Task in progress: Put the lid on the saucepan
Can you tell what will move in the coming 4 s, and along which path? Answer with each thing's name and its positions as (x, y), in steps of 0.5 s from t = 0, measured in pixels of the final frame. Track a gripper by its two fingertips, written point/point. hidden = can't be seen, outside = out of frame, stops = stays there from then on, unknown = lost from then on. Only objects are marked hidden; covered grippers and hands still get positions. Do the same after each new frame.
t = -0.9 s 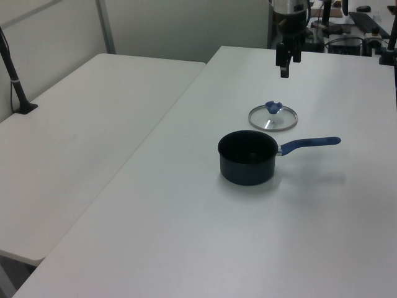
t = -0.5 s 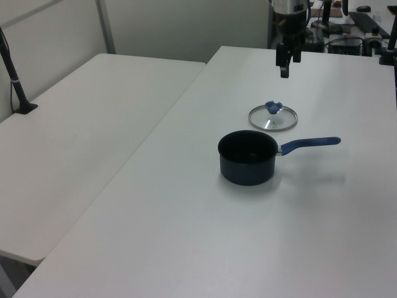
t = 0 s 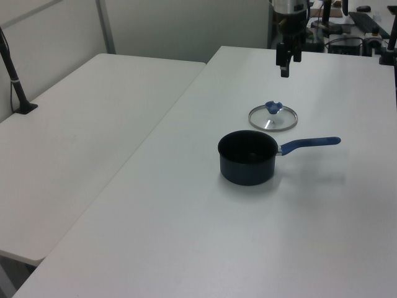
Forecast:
glass lid with blue knob: (273, 116) (273, 116) (273, 116) (273, 116) (273, 116) (265, 109) (254, 123) (251, 136) (247, 143)
robot gripper: (285, 76)/(297, 61) (282, 79)/(293, 65) (277, 91)/(285, 78) (272, 108)/(279, 95) (271, 112)/(275, 104) (264, 105)/(267, 98) (254, 119)/(257, 111) (249, 130)/(254, 122) (244, 133)/(251, 124)

